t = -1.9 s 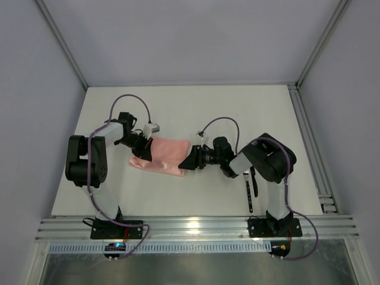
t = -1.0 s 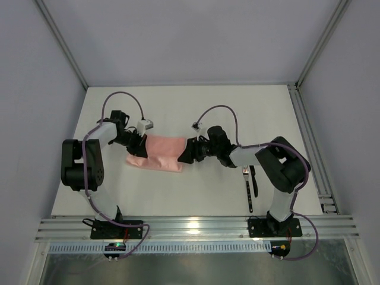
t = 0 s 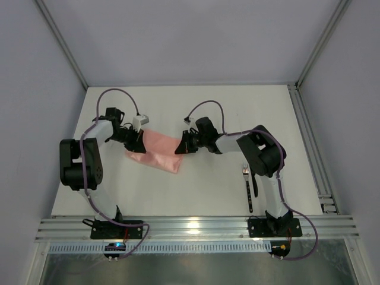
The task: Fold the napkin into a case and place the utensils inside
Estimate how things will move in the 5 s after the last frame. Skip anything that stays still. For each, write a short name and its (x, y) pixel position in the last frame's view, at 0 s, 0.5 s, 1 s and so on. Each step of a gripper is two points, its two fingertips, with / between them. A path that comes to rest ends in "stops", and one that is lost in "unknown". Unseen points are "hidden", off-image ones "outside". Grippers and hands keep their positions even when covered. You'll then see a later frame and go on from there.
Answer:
robot's left gripper: (146, 152)/(146, 152) (147, 149)/(147, 149) (152, 149)/(152, 149) (152, 149)/(152, 149) (151, 149)/(152, 150) (137, 134)/(143, 137) (137, 142)/(138, 142) (136, 144)/(137, 144) (132, 137)/(138, 139) (137, 130)/(145, 132) (145, 135)/(146, 135)
robot's right gripper: (175, 153)/(175, 153) (175, 154)/(175, 154) (176, 153)/(180, 150) (166, 156)/(171, 151) (170, 156)/(170, 156) stops

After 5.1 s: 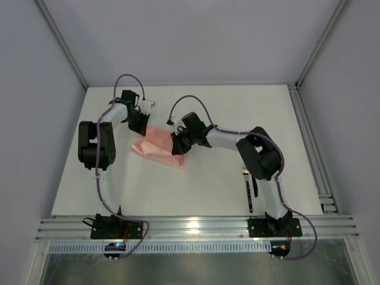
robot's left gripper: (145, 135)/(145, 135) (145, 135)/(145, 135) (143, 135)/(144, 136) (141, 122)/(144, 123) (144, 144)/(145, 145) (144, 145)/(145, 146) (144, 145)/(146, 146) (141, 141)/(142, 142) (139, 152)/(139, 153) (141, 147)/(142, 148) (147, 152)/(148, 152)
robot's right gripper: (173, 154)/(173, 154) (172, 148)/(172, 148) (174, 150)/(174, 150) (174, 150)/(174, 150) (174, 150)/(174, 150) (174, 140)/(179, 136) (172, 154)/(172, 154) (175, 153)/(175, 153) stops

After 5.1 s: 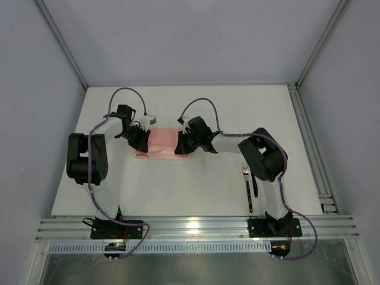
pink napkin: (164, 144) (163, 144) (162, 144) (162, 144) (163, 145) (165, 149) (167, 160) (167, 159) stops
robot's left gripper: (146, 151)/(148, 151) (133, 140)/(136, 143) (135, 146)/(138, 148) (136, 147)/(137, 148) (147, 143)/(149, 145) (149, 154)/(151, 157) (151, 172)/(153, 175) (149, 169)/(151, 172) (148, 165)/(151, 168) (148, 165)/(151, 167) (148, 165)/(149, 165)
robot's right gripper: (175, 153)/(175, 153) (175, 154)/(175, 154) (175, 154)/(175, 154) (175, 154)/(175, 154) (175, 154)/(175, 154) (176, 158)/(176, 158) (182, 169)/(182, 169) (178, 161)/(178, 161) (179, 158)/(179, 158) (168, 162)/(168, 162) (175, 168)/(175, 168)

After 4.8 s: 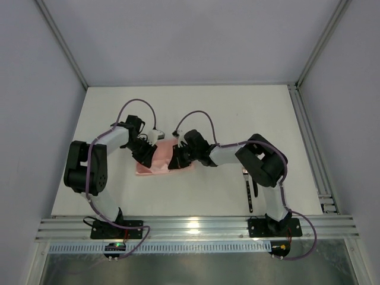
robot's left gripper: (148, 165)/(150, 167) (148, 165)/(149, 165) (148, 165)/(149, 165) (148, 165)/(149, 165) (147, 162)/(149, 164) (145, 157)/(148, 161) (142, 153)/(147, 158) (140, 150)/(145, 155) stops
robot's right gripper: (169, 168)/(169, 168) (185, 167)/(185, 167) (202, 158)/(202, 158) (180, 151)/(184, 147) (184, 155)/(186, 153) (186, 156)/(186, 156) (185, 156)/(185, 156) (183, 156)/(187, 153) (189, 139)/(197, 138) (181, 140)/(187, 142) (180, 152)/(185, 153)

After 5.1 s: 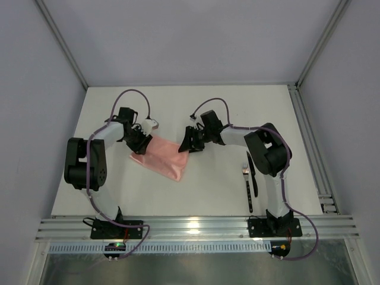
pink napkin: (162, 157) (160, 157) (156, 161) (157, 165) (158, 165) (157, 167) (157, 167) stops
robot's left gripper: (141, 149)/(145, 154) (141, 149)/(144, 151) (143, 150)/(143, 150) (143, 150)/(143, 150) (144, 150)/(144, 150) (144, 150)/(144, 150) (144, 150)/(144, 150) (145, 150)/(145, 150) (146, 150)/(146, 150) (147, 150)/(148, 151) (145, 141)/(149, 144)
robot's right gripper: (179, 152)/(184, 153) (177, 153)/(177, 153) (168, 158)/(168, 158) (173, 164)/(180, 159) (166, 150)/(173, 149) (160, 159)/(166, 159) (156, 157)/(162, 157) (148, 162)/(158, 160) (150, 161)/(155, 160) (154, 160)/(154, 160) (153, 160)/(153, 160)

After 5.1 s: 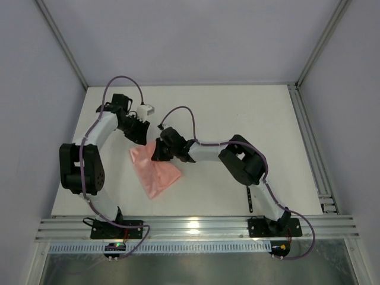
pink napkin: (155, 169) (156, 170) (158, 172) (160, 172) (162, 173) (165, 172) (166, 170) (171, 172) (176, 176) (179, 178) (179, 178)
robot's left gripper: (142, 141)/(146, 144) (135, 172)/(138, 173) (139, 168)/(142, 169) (143, 168)/(145, 169) (146, 169)/(148, 170) (149, 168)/(152, 169) (150, 159)/(155, 162) (154, 164)/(158, 167) (166, 163)/(169, 167) (167, 158)/(171, 164) (168, 177)/(170, 183)
robot's right gripper: (153, 160)/(153, 160) (152, 160)/(154, 160) (156, 163)/(160, 162) (157, 165)/(163, 164) (158, 164)/(165, 164) (163, 164)/(165, 164) (167, 164)/(167, 164) (169, 164)/(174, 167) (195, 168)/(205, 169) (186, 141)/(193, 139) (179, 149)/(184, 146)

